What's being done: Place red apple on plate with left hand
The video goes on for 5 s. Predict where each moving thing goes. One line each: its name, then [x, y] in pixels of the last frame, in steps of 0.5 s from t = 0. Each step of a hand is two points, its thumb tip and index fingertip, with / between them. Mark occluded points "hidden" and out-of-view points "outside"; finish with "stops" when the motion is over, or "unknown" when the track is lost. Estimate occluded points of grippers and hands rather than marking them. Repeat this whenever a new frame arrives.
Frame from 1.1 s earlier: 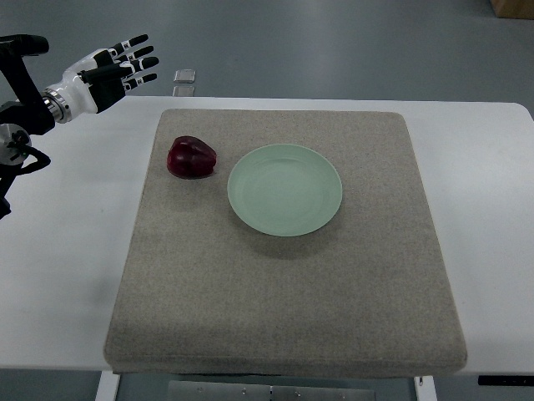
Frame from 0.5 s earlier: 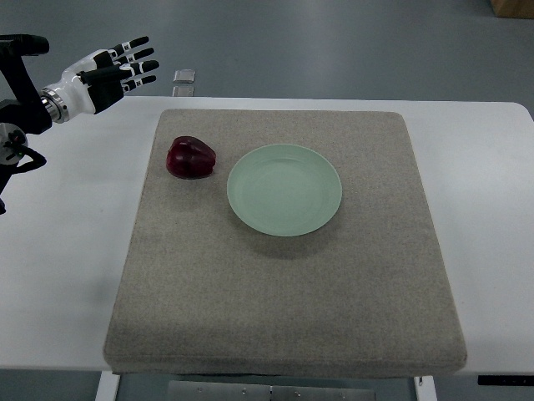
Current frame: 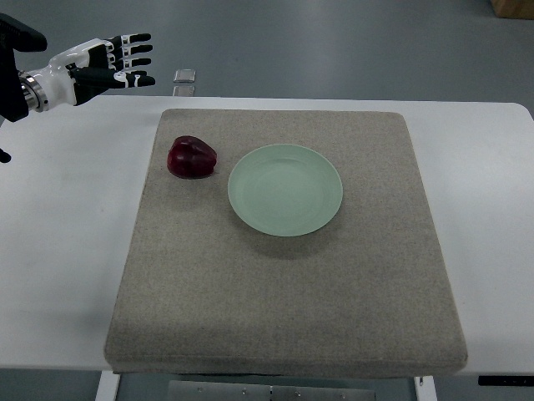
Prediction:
dark red apple: [191, 157] [191, 157] [191, 157] [191, 157] [191, 157] [191, 156] [205, 155] [254, 160] [280, 176] [287, 173] [289, 174]
black and white robot hand: [154, 81]/[150, 37] [160, 118]/[176, 63] [169, 151]/[196, 93] [175, 173]/[205, 120] [178, 180]/[208, 131] [185, 181]/[212, 139] [202, 180]/[227, 144] [249, 186]/[279, 149] [271, 191]/[300, 149] [267, 140]/[287, 75] [183, 47]/[166, 10]

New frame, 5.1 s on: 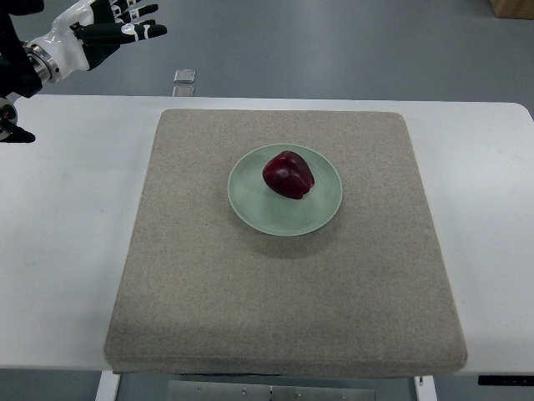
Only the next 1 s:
black and white robot hand: [166, 30]/[142, 0] [131, 25]/[114, 0] [128, 21]/[106, 0]

